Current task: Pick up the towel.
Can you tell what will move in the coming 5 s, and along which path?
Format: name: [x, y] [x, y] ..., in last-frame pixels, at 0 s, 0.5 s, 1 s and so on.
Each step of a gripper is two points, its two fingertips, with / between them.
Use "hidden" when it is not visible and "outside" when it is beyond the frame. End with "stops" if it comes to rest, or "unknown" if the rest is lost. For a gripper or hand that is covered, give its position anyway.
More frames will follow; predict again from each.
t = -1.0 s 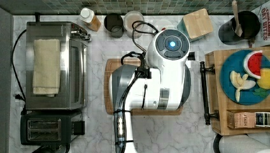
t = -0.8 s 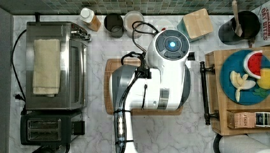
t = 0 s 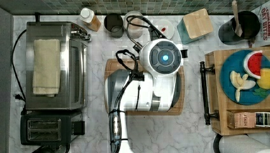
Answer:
pale yellow folded towel: [46, 67] [46, 67] [46, 67] [46, 67] [46, 67] [46, 67] [45, 67] [46, 66] [49, 66] [77, 68] [124, 59]
gripper: [145, 59]/[142, 56] [123, 58]/[118, 56] [102, 65]/[82, 61] [81, 69]/[57, 68] [68, 71]/[46, 71] [65, 67]/[43, 67] [59, 63]/[40, 65] [50, 61]/[42, 61] [54, 62]/[49, 62] [77, 68]/[72, 68] [125, 63]/[120, 61]

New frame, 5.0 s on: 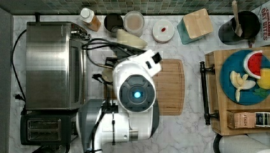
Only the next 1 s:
gripper: [125, 63]/[120, 61] [146, 79]/[142, 77] [145, 83]/[141, 81]

